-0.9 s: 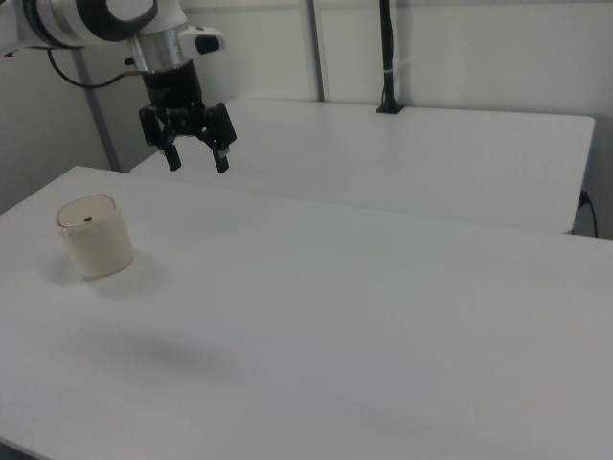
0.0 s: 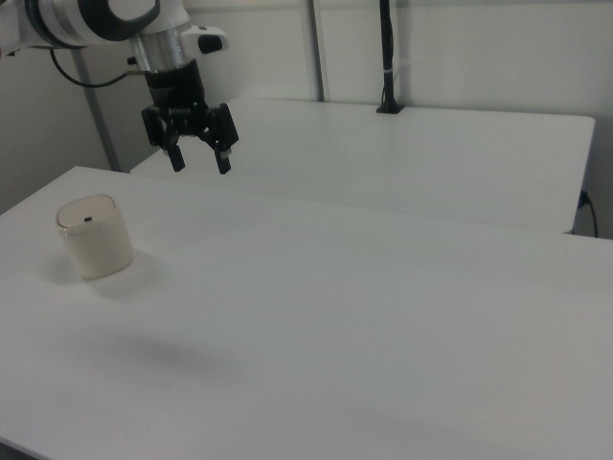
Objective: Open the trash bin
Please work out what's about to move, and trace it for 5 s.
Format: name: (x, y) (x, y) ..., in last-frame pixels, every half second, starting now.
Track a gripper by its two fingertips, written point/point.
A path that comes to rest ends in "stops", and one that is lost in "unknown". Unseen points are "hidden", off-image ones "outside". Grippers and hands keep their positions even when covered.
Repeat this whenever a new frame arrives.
cream trash bin lid: (86, 210) (86, 210) (86, 210) (86, 210) (86, 210) (86, 210) (86, 210) (86, 210) (86, 211) (83, 202) (79, 192)
gripper: (225, 171)/(183, 170) (215, 177)/(197, 177) (206, 178)/(206, 178) (210, 171)/(210, 171) (174, 157)/(173, 157) (116, 161)/(115, 161) (88, 189)/(88, 189) (89, 213)/(89, 213) (90, 214)/(90, 214) (100, 167)/(98, 168) (156, 156)/(154, 156)

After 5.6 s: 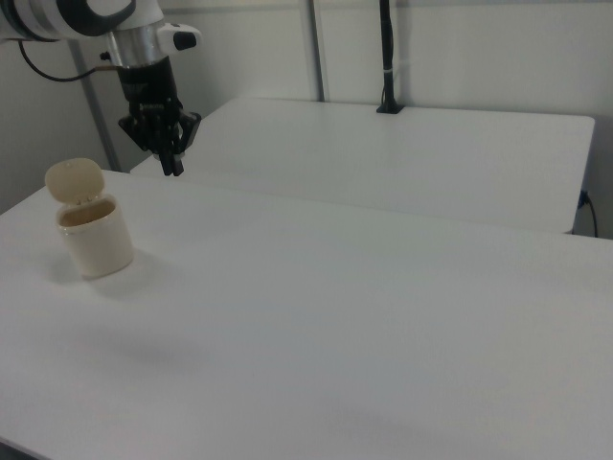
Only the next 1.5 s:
gripper: (178, 174)/(173, 173) (200, 170)/(158, 169) (209, 168)/(163, 167) unknown

